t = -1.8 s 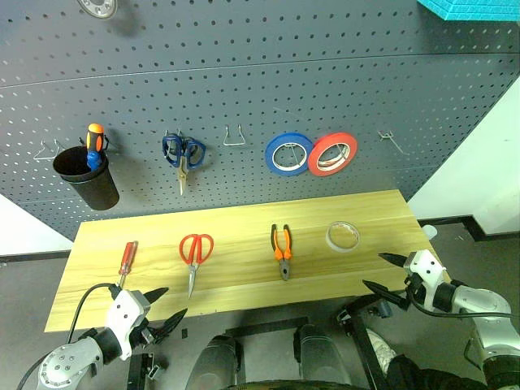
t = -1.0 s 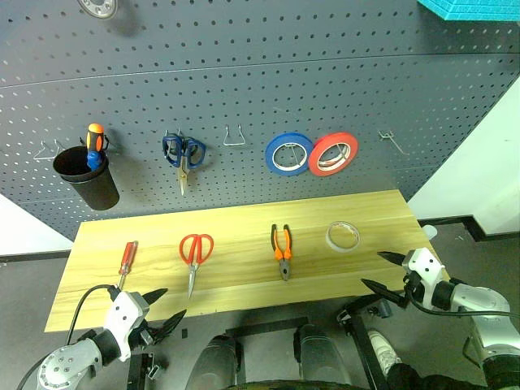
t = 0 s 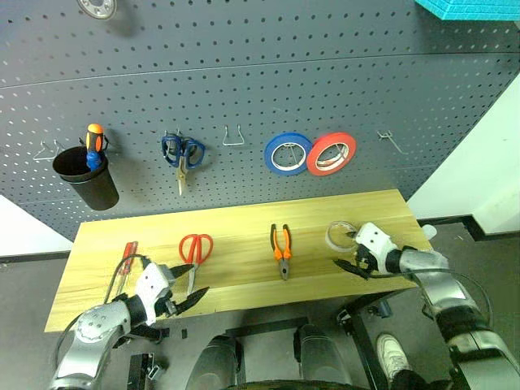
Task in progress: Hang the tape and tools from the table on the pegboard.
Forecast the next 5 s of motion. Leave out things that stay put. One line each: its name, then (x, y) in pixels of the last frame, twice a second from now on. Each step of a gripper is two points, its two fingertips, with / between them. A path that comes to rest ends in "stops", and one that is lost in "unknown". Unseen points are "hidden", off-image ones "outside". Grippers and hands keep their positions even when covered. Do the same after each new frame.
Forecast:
white tape roll: (342, 236) (341, 236) (342, 237) (386, 214) (402, 169) (380, 149) (371, 147) (370, 147) (362, 144) (356, 143) (354, 142)
orange and black pliers: (282, 251) (280, 251) (279, 251) (279, 251) (277, 250) (278, 250) (276, 250) (275, 249) (271, 249) (269, 247) (271, 244)
red-handled scissors: (195, 259) (194, 260) (194, 260) (193, 260) (191, 262) (191, 262) (190, 262) (189, 262) (184, 264) (180, 265) (180, 266)
red-handled screwdriver: (123, 273) (123, 274) (123, 275) (121, 276) (119, 278) (119, 277) (117, 278) (116, 279) (111, 284) (107, 286) (106, 287)
left gripper: (194, 265)/(210, 287) (213, 262)/(225, 286) (223, 261)/(234, 286) (228, 255)/(240, 281) (237, 243)/(248, 268) (239, 243)/(251, 267) (213, 240)/(226, 262) (202, 234)/(215, 255) (196, 242)/(208, 264) (194, 249)/(205, 271) (194, 249)/(206, 271)
right gripper: (345, 234)/(332, 260) (340, 240)/(330, 261) (340, 246)/(334, 258) (377, 226)/(374, 232) (389, 183)/(387, 189) (377, 161)/(373, 179) (321, 208)/(311, 238) (292, 247)/(274, 254) (283, 255)/(263, 256) (276, 253)/(259, 253) (278, 252)/(266, 253)

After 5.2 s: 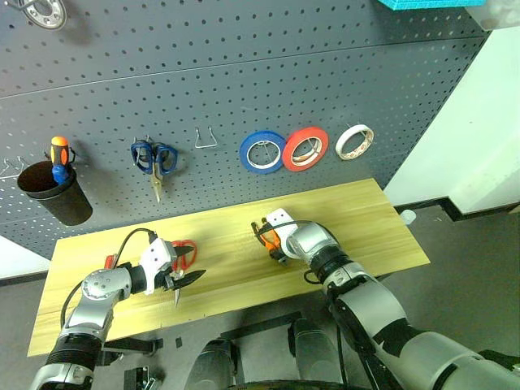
white tape roll: (354, 142) (354, 142) (354, 142) (355, 142) (356, 142) (364, 139) (373, 132) (380, 130) stops
orange and black pliers: (272, 242) (271, 242) (271, 242) (258, 230) (226, 199) (188, 103) (184, 78) (189, 78) (215, 102) (230, 106) (237, 110)
red-handled scissors: (180, 266) (180, 266) (180, 266) (180, 266) (180, 265) (181, 261) (180, 255) (182, 252) stops
red-handled screwdriver: (106, 287) (106, 287) (106, 287) (106, 287) (106, 287) (107, 282) (106, 276) (108, 272) (110, 269) stops
left gripper: (194, 248)/(206, 270) (196, 246)/(208, 268) (197, 244)/(209, 266) (182, 232)/(197, 252) (143, 204)/(167, 219) (128, 187)/(158, 201) (121, 185)/(155, 198) (126, 187)/(158, 201) (132, 202)/(164, 213) (146, 236)/(178, 240) (165, 253)/(193, 254)
right gripper: (281, 253)/(271, 255) (280, 250)/(271, 254) (277, 249)/(268, 252) (265, 234)/(256, 240) (236, 198)/(227, 213) (206, 110)/(192, 135) (199, 89)/(182, 107) (203, 81)/(182, 102) (227, 88)/(203, 126) (255, 170)/(249, 211) (274, 226)/(281, 267)

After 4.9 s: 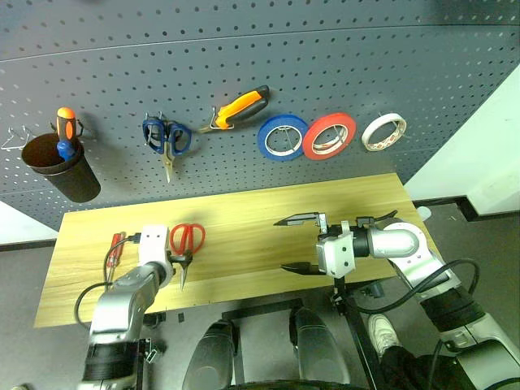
red-handled scissors: (186, 250) (186, 250) (178, 248) (162, 241) (140, 184) (146, 155) (156, 160) (164, 160) (165, 158) (161, 160) (166, 160)
red-handled screwdriver: (112, 266) (112, 266) (113, 267) (113, 267) (115, 265) (115, 265) (114, 267) (113, 268) (114, 268) (112, 263) (92, 222)
left gripper: (162, 253)/(192, 253) (173, 257)/(200, 255) (176, 260)/(184, 260) (160, 257)/(166, 257) (144, 203)/(150, 205) (146, 182)/(155, 185) (131, 228)/(158, 230) (110, 251)/(141, 253) (109, 258)/(126, 259) (112, 253)/(120, 254) (93, 211)/(102, 214)
right gripper: (273, 224)/(280, 266) (278, 231)/(285, 271) (281, 230)/(288, 270) (283, 227)/(288, 266) (272, 185)/(269, 233) (268, 168)/(260, 220) (270, 173)/(262, 224) (272, 180)/(264, 229) (277, 181)/(268, 228) (280, 176)/(270, 222) (270, 159)/(262, 207)

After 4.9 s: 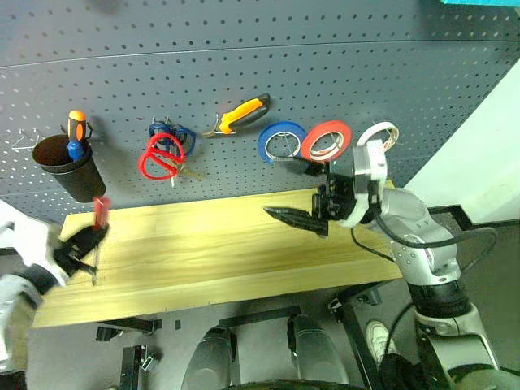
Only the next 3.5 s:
white tape roll: (378, 140) (376, 140) (373, 140) (373, 140) (373, 143) (369, 147) (368, 151) (365, 155)
orange and black pliers: (238, 115) (236, 116) (234, 116) (233, 117) (236, 121) (237, 126) (238, 132) (237, 136)
red-handled scissors: (167, 160) (162, 161) (158, 162) (159, 160) (163, 160) (165, 166) (169, 172) (169, 176)
red-handled screwdriver: (98, 234) (65, 173) (33, 111) (38, 134) (59, 166) (68, 173) (72, 177) (75, 181)
left gripper: (101, 223)/(109, 227) (64, 162)/(73, 162) (27, 100)/(37, 97) (7, 101)/(29, 97) (50, 161)/(78, 165) (126, 270)/(154, 284) (131, 286)/(158, 299) (135, 287)/(162, 299)
right gripper: (271, 160)/(263, 208) (267, 153)/(260, 202) (263, 145)/(256, 197) (267, 145)/(259, 196) (298, 172)/(286, 216) (363, 232)/(347, 263) (377, 245)/(359, 273) (378, 246)/(360, 272)

